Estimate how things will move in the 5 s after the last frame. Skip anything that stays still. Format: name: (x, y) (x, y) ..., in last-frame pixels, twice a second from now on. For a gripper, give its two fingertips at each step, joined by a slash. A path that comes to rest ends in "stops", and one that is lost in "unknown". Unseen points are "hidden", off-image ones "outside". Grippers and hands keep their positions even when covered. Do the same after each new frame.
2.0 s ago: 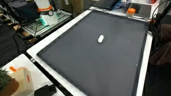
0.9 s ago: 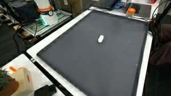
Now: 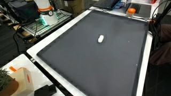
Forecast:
wooden dough roller: hidden hidden hidden hidden (80, 1) (73, 1) (71, 1) stops

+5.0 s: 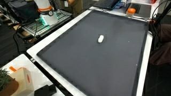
wooden dough roller: (71, 1) (71, 1) (72, 2) (77, 6) (83, 9) (88, 7) (84, 11) (85, 13) (89, 14) (93, 19) (97, 22)
gripper: outside outside outside outside outside outside outside (74, 1)/outside outside (87, 5)/(92, 3) (87, 7)/(92, 5)

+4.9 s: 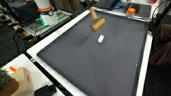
wooden dough roller: (97, 22) (100, 25) (100, 26) (103, 26) (105, 28) (106, 30) (107, 33) (106, 33) (106, 32) (105, 31) (108, 29)
gripper: (87, 6)/(92, 4) (92, 13)/(95, 10) (91, 15)/(94, 12) (93, 15)/(96, 12) (99, 18)/(102, 15) (100, 21)/(103, 18) (100, 22)/(102, 19) (103, 20)/(105, 17) (105, 17)/(106, 15) (103, 17)/(105, 15) (106, 14)/(107, 12)

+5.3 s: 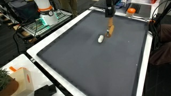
wooden dough roller: (110, 29) (111, 29) (111, 31) (112, 31) (111, 32) (110, 31) (109, 32) (110, 34) (110, 37) (109, 39) (108, 39)
gripper: (110, 14)/(112, 12) (111, 15)/(112, 12) (113, 17)/(114, 14) (115, 17)/(116, 15) (115, 19)/(116, 16) (116, 18)/(116, 16) (116, 19)/(116, 17) (117, 21)/(118, 18) (118, 25)/(119, 22) (117, 29)/(118, 26) (117, 30)/(119, 26)

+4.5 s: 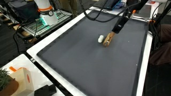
wooden dough roller: (108, 39) (108, 39) (107, 38) (106, 36) (106, 35) (107, 34) (107, 34) (109, 33) (111, 33) (112, 32) (113, 32)
gripper: (117, 29)/(118, 26) (117, 30)/(119, 26) (117, 28)/(118, 25) (115, 26)/(116, 23) (115, 27)/(116, 24) (116, 25)/(118, 22) (116, 24)/(118, 22) (118, 23)/(120, 20) (120, 23)/(120, 19) (123, 21)/(123, 18) (124, 21)/(123, 18)

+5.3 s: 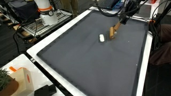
wooden dough roller: (114, 31) (113, 31) (114, 28) (117, 24) (122, 18) (127, 11) (128, 9) (128, 12) (115, 17) (109, 19) (110, 17)
gripper: (124, 20)/(122, 18) (122, 20)/(121, 18) (122, 18)/(121, 16) (127, 10)/(127, 8) outside outside outside outside outside/(128, 0) outside outside

